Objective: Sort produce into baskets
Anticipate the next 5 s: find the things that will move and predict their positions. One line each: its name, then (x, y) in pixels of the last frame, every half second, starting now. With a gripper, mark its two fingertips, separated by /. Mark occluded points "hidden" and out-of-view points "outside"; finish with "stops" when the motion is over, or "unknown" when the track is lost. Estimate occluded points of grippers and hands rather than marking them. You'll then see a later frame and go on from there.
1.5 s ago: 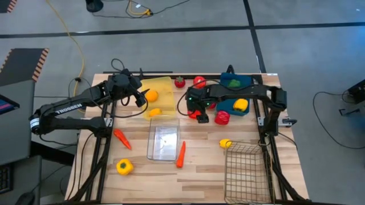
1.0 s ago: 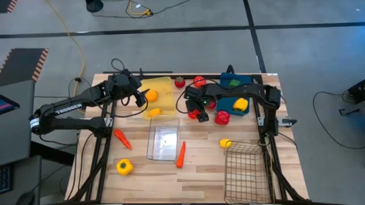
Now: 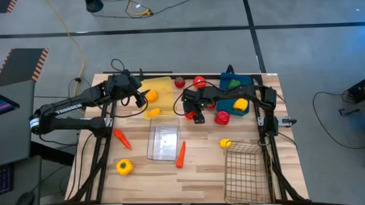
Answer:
red bell pepper: (192, 112) (193, 122) (195, 131) (212, 152) (229, 168) (235, 174) (238, 177) (239, 182) (240, 189) stops
robot's left gripper: (144, 80)/(149, 89) (144, 79)/(149, 89) (144, 79)/(149, 89) (144, 80)/(149, 89) (144, 80)/(150, 89) (144, 80)/(149, 89) (144, 89)/(147, 99) (134, 113)/(133, 123) (128, 124)/(126, 134) (128, 131)/(124, 141) (125, 134)/(121, 143)
robot's right gripper: (194, 118)/(192, 108) (195, 120)/(194, 109) (200, 137)/(199, 124) (215, 158)/(217, 144) (231, 173)/(237, 159) (240, 182)/(244, 167) (240, 183)/(244, 166) (239, 183)/(244, 166) (238, 182)/(243, 165) stops

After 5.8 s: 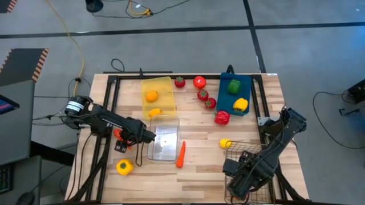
robot's left gripper: (125, 133)/(121, 141) (124, 135)/(122, 140) (122, 137)/(122, 138) (124, 138)/(124, 138) (126, 137)/(126, 137) (126, 135)/(123, 141) (131, 136)/(128, 143) (129, 135)/(129, 137) (128, 128)/(127, 130) (150, 124)/(149, 126) (166, 127)/(165, 131)
robot's right gripper: (235, 187)/(240, 170) (235, 187)/(240, 170) (235, 187)/(240, 170) (235, 187)/(240, 170) (235, 187)/(240, 170) (235, 187)/(240, 170) (235, 187)/(240, 170) (232, 183)/(234, 165) (221, 167)/(219, 149) (210, 157)/(208, 140) (197, 154)/(195, 137)

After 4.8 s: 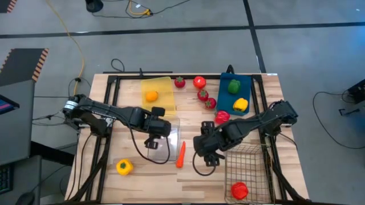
robot's left gripper: (164, 127)/(163, 131) (166, 124)/(165, 131) (157, 122)/(155, 130) (148, 113)/(149, 121) (145, 114)/(145, 122) (147, 116)/(148, 124) (148, 116)/(149, 124) stops
robot's right gripper: (202, 155)/(200, 138) (195, 151)/(194, 134) (193, 153)/(191, 137) (192, 155)/(188, 142) (190, 157)/(185, 145) (187, 156)/(182, 144) (185, 154)/(180, 143) (188, 157)/(184, 147) (190, 157)/(187, 149) (189, 155)/(188, 152) (194, 155)/(192, 152)

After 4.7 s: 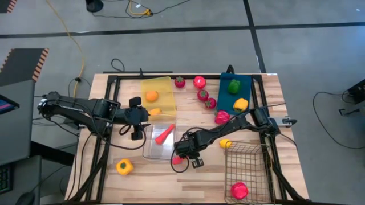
orange carrot: (164, 134) (165, 135) (165, 135) (165, 136) (167, 137) (170, 140) stops
orange carrot: (183, 155) (176, 145) (168, 134) (160, 127) (160, 129) (161, 132) stops
robot's left gripper: (150, 115)/(151, 123) (150, 114)/(151, 123) (148, 106)/(149, 115) (138, 101)/(140, 109) (137, 103)/(139, 111) (137, 104)/(140, 112) (137, 101)/(140, 109) stops
robot's right gripper: (190, 155)/(189, 152) (193, 152)/(192, 149) (171, 132)/(171, 129) (167, 128)/(166, 125) (166, 130)/(166, 122) (168, 126)/(169, 117) (184, 111)/(185, 102) (200, 103)/(203, 94) (206, 104)/(209, 96) (209, 107)/(210, 99) (210, 107)/(210, 99)

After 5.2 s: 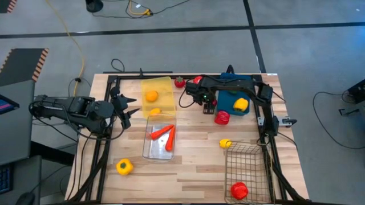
dark red tomato: (211, 103) (212, 103) (211, 105) (210, 106) (212, 109) (210, 110) (210, 111) stops
robot's right gripper: (210, 107)/(211, 99) (211, 108)/(212, 100) (211, 107)/(212, 101) (206, 107)/(206, 102) (206, 105)/(206, 102) (206, 104)/(207, 100) (208, 105)/(208, 98) (210, 107)/(210, 97) (211, 106)/(211, 93) (206, 111)/(208, 98) (207, 118)/(209, 105)

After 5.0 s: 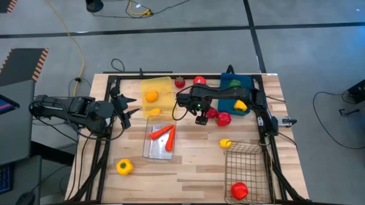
dark red tomato: (212, 113) (212, 113) (213, 113) (213, 113) hidden hidden hidden hidden (231, 182) (232, 185) (233, 187)
robot's right gripper: (207, 118)/(209, 105) (211, 116)/(214, 104) (214, 119)/(216, 106) (213, 117)/(215, 108) (208, 119)/(209, 108) (203, 128)/(206, 117) (210, 153)/(213, 141) (221, 174)/(227, 162) (233, 188)/(240, 176) (241, 197)/(249, 185) (238, 196)/(247, 182)

